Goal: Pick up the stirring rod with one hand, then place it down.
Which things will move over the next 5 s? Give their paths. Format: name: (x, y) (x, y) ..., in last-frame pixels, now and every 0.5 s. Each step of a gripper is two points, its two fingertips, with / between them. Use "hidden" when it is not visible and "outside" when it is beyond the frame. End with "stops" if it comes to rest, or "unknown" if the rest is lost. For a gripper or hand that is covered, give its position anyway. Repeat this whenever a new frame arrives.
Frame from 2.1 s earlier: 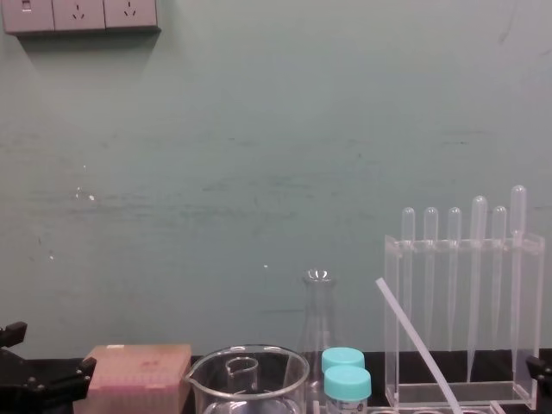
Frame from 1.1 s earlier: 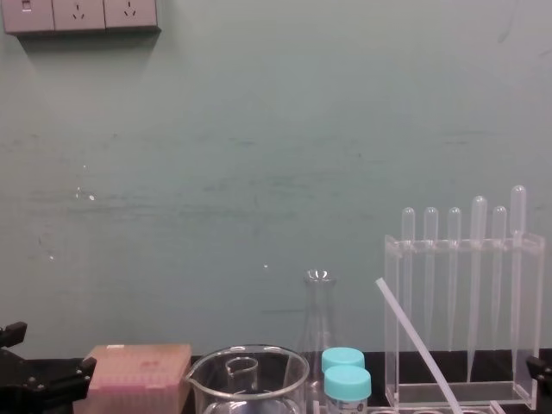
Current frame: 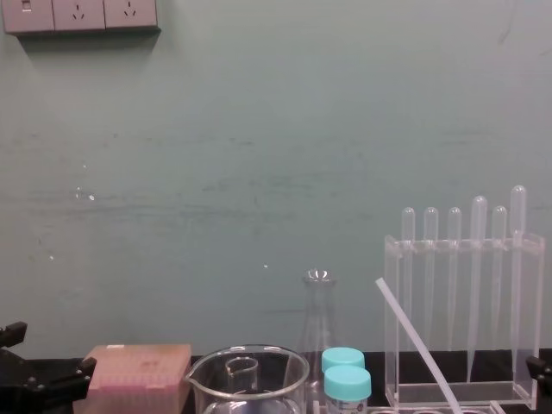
white translucent stirring rod: (435, 370) (435, 370) (435, 370) (435, 370) (435, 370) (435, 370) (435, 370) (435, 366) (437, 344) (461, 195) (475, 217)
right black gripper: (531, 365)/(550, 329) (547, 271)/(550, 235) (435, 210)/(497, 173) (364, 274)/(412, 249) (361, 317)/(408, 296) (361, 319)/(406, 298) (368, 316)/(399, 300) (381, 306)/(393, 299) (392, 279)/(404, 275) (441, 115)/(455, 112) (454, 133)/(470, 130)

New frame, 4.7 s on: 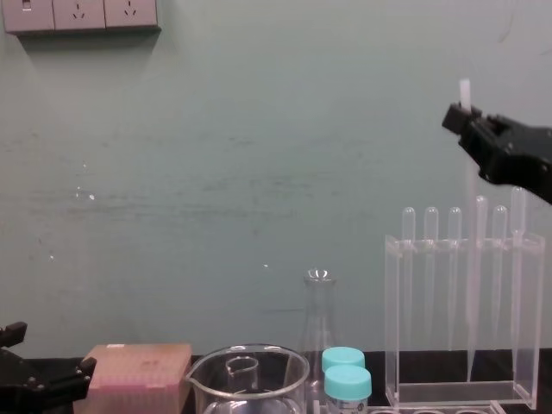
white translucent stirring rod: (471, 202) (477, 227) stops
right black gripper: (451, 118)/(467, 116) (456, 143)/(472, 140) stops

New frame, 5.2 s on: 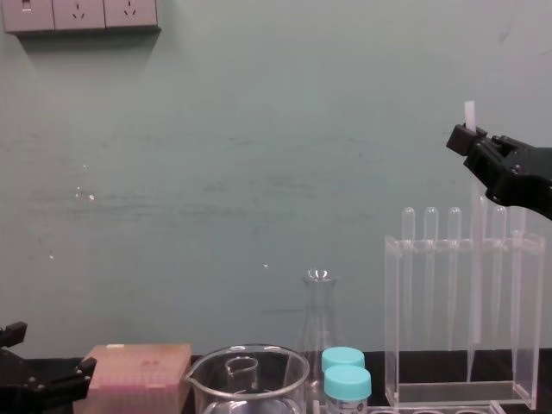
white translucent stirring rod: (476, 223) (469, 254) (463, 286) (454, 319) (445, 352) (442, 361) (437, 366) (434, 371) stops
right black gripper: (455, 139)/(471, 135) (442, 171)/(458, 168) (430, 204)/(444, 200) (417, 243)/(431, 238) (405, 283)/(418, 278) (400, 292)/(415, 284) (392, 294)/(413, 277) (405, 283)/(440, 257) (455, 248)/(505, 218) (508, 329)/(550, 294) (509, 348)/(550, 314)

